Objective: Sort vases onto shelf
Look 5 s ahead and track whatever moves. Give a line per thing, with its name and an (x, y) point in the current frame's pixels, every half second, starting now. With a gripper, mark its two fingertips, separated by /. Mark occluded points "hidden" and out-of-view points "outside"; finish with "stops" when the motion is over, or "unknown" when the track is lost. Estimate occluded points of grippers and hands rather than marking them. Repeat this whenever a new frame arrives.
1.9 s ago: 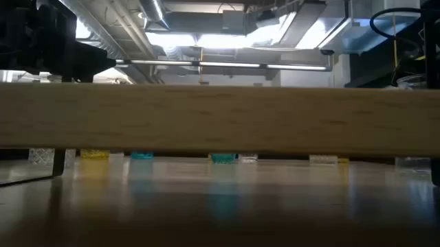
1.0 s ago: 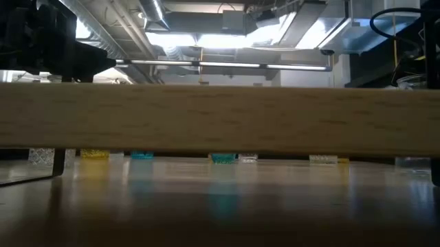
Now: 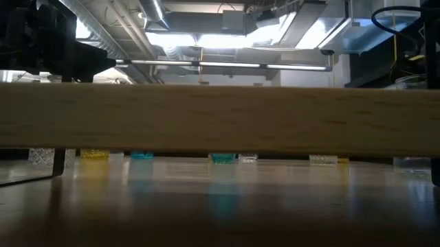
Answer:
left gripper: (107, 52)/(115, 63) (107, 52)/(115, 63) (111, 25)/(116, 44) (101, 16)/(105, 32) (100, 23)/(104, 39) (99, 26)/(102, 43) (94, 19)/(97, 35) outside outside outside outside
right gripper: (397, 91)/(411, 98) (396, 89)/(410, 96) (354, 55)/(357, 67) (363, 6)/(364, 12) (380, 19)/(382, 24) (380, 8)/(380, 14) (399, 0)/(402, 5) outside outside outside outside

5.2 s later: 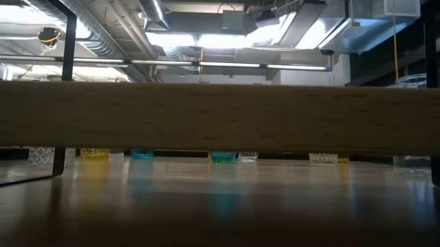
yellow ribbed glass vase: (336, 141) (336, 141) (336, 141) (336, 141) (333, 140) (330, 140) (328, 140) (326, 140) stops
left gripper: outside (165, 0)/(155, 9) (167, 5)/(155, 20) (172, 9)/(160, 28) (175, 9)/(163, 29) (175, 8)/(163, 29) (175, 9)/(163, 29) (175, 9)/(163, 29) (175, 9)/(163, 29) (175, 9)/(163, 29) (175, 5)/(162, 27)
right gripper: outside (311, 25)/(331, 30) (320, 76)/(348, 78) (320, 109)/(350, 111) (318, 121)/(345, 122) (318, 123)/(343, 124) (318, 123)/(341, 124) (318, 123)/(339, 124) (316, 121)/(337, 122) (313, 123)/(331, 124) (316, 123)/(329, 123)

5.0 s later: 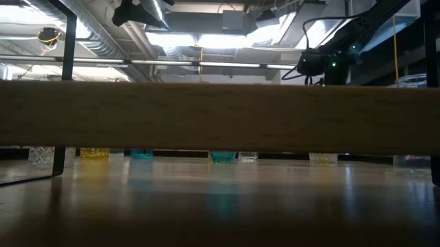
yellow ribbed glass vase: (322, 140) hidden hidden (306, 60) (316, 18) (342, 11) (298, 27) (254, 43) (216, 54) (192, 49) (178, 51)
left gripper: (175, 5)/(162, 27) (174, 6)/(162, 27) (175, 9)/(162, 30) (177, 15)/(163, 33) (178, 18)/(165, 37) (175, 20)/(163, 38) (172, 20)/(162, 38) (169, 20)/(160, 38) (167, 20)/(159, 38) stops
right gripper: (316, 123)/(329, 123) (316, 110)/(330, 112) (312, 80)/(327, 83) (303, 38)/(320, 42) (302, 0)/(324, 0) outside outside outside (207, 7)/(223, 14) (182, 0)/(203, 4) (168, 2)/(192, 5)

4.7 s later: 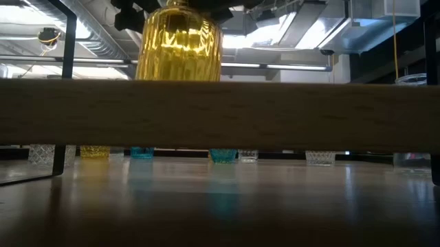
yellow ribbed glass vase: (179, 49) (178, 52) (178, 56) (179, 60) stops
tall clear wavy vase: (415, 124) (415, 124) (415, 124) (415, 124) (415, 124) (415, 124) (415, 124) (418, 123) (417, 122) (410, 122) (406, 120)
right gripper: (170, 0)/(192, 3) (166, 3)/(191, 6) (168, 3)/(192, 7) (205, 3)/(228, 16) outside (409, 34)/(430, 38) (409, 51)/(430, 53) (412, 71)/(434, 71) (410, 74)/(433, 73) (403, 70)/(426, 67) (398, 69)/(422, 66)

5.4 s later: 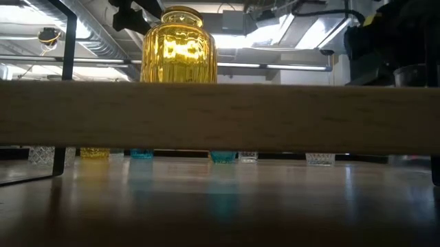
tall clear wavy vase: (412, 117) (346, 49) (324, 8) (401, 39) (418, 45) stops
left gripper: (165, 21)/(155, 38) (165, 21)/(155, 38) (165, 21)/(155, 38) (165, 21)/(155, 38) (165, 21)/(155, 38) (168, 19)/(158, 36) (170, 17)/(160, 35) (173, 15)/(162, 33) (174, 14)/(162, 33) stops
right gripper: (403, 82)/(426, 82) (350, 14)/(371, 16) outside outside outside outside outside outside outside outside outside

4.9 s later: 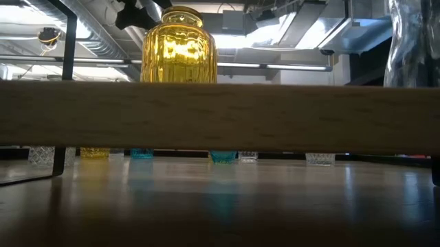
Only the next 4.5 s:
left gripper: (176, 12)/(162, 32) (176, 12)/(162, 32) (176, 12)/(162, 32) (176, 12)/(162, 31) (179, 10)/(166, 29) (179, 10)/(165, 30) (179, 10)/(165, 30) (178, 10)/(164, 30) (172, 15)/(159, 34) (163, 24)/(151, 41)

